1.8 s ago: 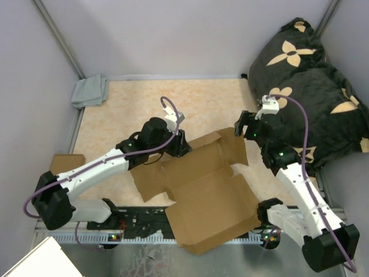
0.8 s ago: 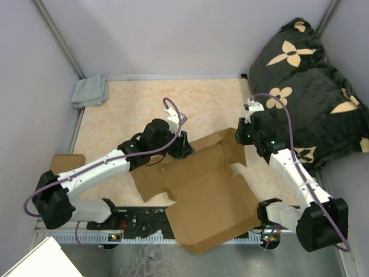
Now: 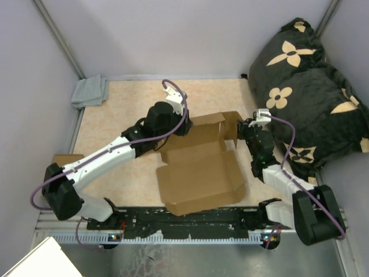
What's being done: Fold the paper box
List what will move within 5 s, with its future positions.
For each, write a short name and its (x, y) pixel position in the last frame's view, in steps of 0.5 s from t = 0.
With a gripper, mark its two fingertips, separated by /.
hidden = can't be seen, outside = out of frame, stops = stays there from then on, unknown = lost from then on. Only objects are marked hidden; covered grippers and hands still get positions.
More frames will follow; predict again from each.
brown cardboard box being folded: (198, 162) (193, 146) (197, 143) (199, 143) (199, 142) (195, 146) (189, 157) (187, 162) stops
robot's left gripper: (184, 119)/(191, 122) (169, 102)/(176, 102) (172, 100)/(178, 100) (174, 104)/(179, 104) (176, 101)/(181, 101) (176, 101)/(181, 101) (176, 108)/(181, 108) (171, 101)/(178, 102) (173, 108)/(182, 110) (167, 112)/(179, 118) (163, 108)/(171, 115)
robot's right gripper: (239, 119)/(239, 119) (232, 108)/(232, 108) (228, 96)/(228, 96) (226, 98)/(226, 98) (223, 92)/(224, 92) (221, 93)/(222, 93) (224, 111)/(225, 111) (225, 110)/(225, 110) (226, 111)/(226, 111) (223, 113)/(224, 112) (220, 114)/(221, 114)

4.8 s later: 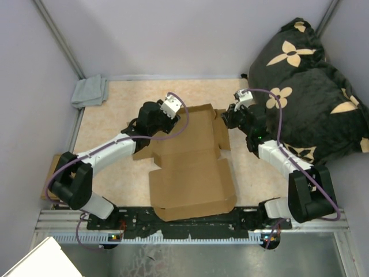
brown cardboard box being folded: (187, 162) (187, 161) (186, 162) (186, 162) (189, 162) (196, 165) (199, 168) (197, 169) (191, 167) (189, 162) (193, 156)
robot's left gripper: (164, 112)/(173, 120) (167, 110)/(173, 118) (167, 101)/(174, 113) (164, 107)/(171, 117) (169, 114)/(169, 114) (174, 123)/(174, 123) (175, 131)/(175, 131) (170, 141)/(170, 141) (164, 134)/(164, 134) (166, 133)/(166, 133) (169, 124)/(169, 124)
robot's right gripper: (221, 114)/(222, 113) (220, 115)/(221, 115) (220, 116)/(221, 116) (220, 117)/(221, 117) (220, 117)/(221, 117) (222, 126)/(224, 125) (221, 148)/(231, 146) (227, 141)/(240, 139) (245, 123)/(257, 126) (230, 109)/(238, 110) (223, 117)/(229, 117)

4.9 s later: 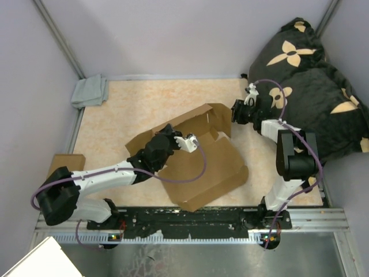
brown cardboard box being folded: (193, 156) (198, 155) (198, 155) (192, 165) (192, 167) (192, 167) (192, 167) (191, 164) (188, 160) (193, 159) (196, 159)
robot's left gripper: (169, 124)/(169, 124) (171, 122)/(171, 122) (171, 122)/(171, 122) (172, 134)/(172, 134) (174, 139)/(174, 139) (175, 141)/(175, 141) (175, 141)/(175, 141) (175, 140)/(175, 140) (177, 132)/(185, 143) (140, 99)/(159, 101) (133, 128)/(144, 125)
robot's right gripper: (224, 116)/(230, 117) (221, 114)/(227, 114) (218, 116)/(224, 116) (222, 123)/(229, 122) (225, 138)/(233, 136) (219, 137)/(226, 132) (213, 137)/(216, 134) (214, 133)/(215, 132) (216, 132)/(217, 132) (226, 136)/(227, 136) (228, 134)/(228, 134)

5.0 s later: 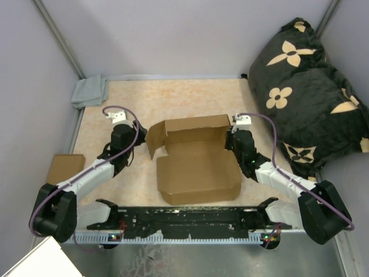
brown cardboard box being folded: (196, 159) (196, 159) (195, 160) (192, 163) (190, 165) stops
robot's left gripper: (134, 133)/(145, 129) (142, 142)/(152, 141) (154, 142)/(164, 144) (158, 138)/(168, 139) (161, 135)/(161, 135) (158, 140)/(160, 139) (155, 143)/(163, 142) (158, 150)/(158, 150) stops
robot's right gripper: (228, 134)/(228, 134) (226, 134)/(227, 134) (224, 134)/(224, 134) (221, 138)/(221, 138) (220, 140)/(220, 140) (219, 138)/(219, 138) (217, 138)/(217, 138) (213, 142)/(220, 142) (208, 142)/(213, 142) (213, 135)/(213, 135) (211, 136)/(214, 136)

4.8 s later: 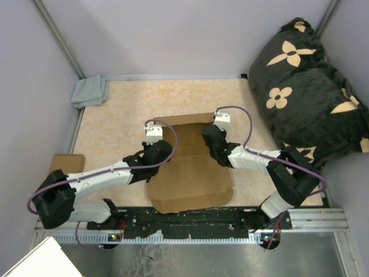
brown cardboard box being folded: (189, 163) (187, 167) (185, 168) (184, 170) (184, 173) (184, 168) (185, 163) stops
robot's left gripper: (156, 149)/(156, 149) (157, 150)/(157, 150) (158, 146)/(158, 146) (158, 147)/(158, 147) (142, 138)/(160, 139) (142, 139)/(160, 139) (147, 142)/(162, 142) (156, 131)/(164, 131) (157, 134)/(157, 134) (155, 134)/(155, 134) (155, 137)/(155, 137)
robot's right gripper: (214, 135)/(214, 135) (211, 142)/(220, 142) (214, 138)/(225, 135) (216, 138)/(223, 136) (211, 133)/(227, 130) (202, 122)/(218, 117) (205, 126)/(220, 121) (206, 132)/(221, 128) (205, 133)/(220, 128) (204, 135)/(218, 130) (204, 137)/(218, 132)

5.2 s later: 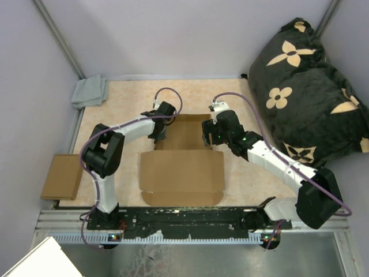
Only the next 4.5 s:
brown cardboard box being folded: (183, 162) (184, 163) (184, 163) (184, 163) (172, 157) (178, 124) (135, 165) (136, 163) (145, 153) (155, 142)
robot's left gripper: (152, 137)/(158, 138) (145, 131)/(159, 131) (140, 142)/(155, 142) (137, 143)/(151, 142) (137, 143)/(151, 142) (139, 143)/(152, 142) (140, 144)/(153, 143) (136, 142)/(150, 141) stops
robot's right gripper: (204, 136)/(218, 132) (202, 136)/(216, 131) (180, 118)/(190, 109) (175, 123)/(183, 113) (184, 115)/(185, 114) (199, 149)/(210, 147) (186, 156)/(201, 152) (168, 137)/(178, 127) (163, 143)/(171, 132) (183, 139)/(185, 138)

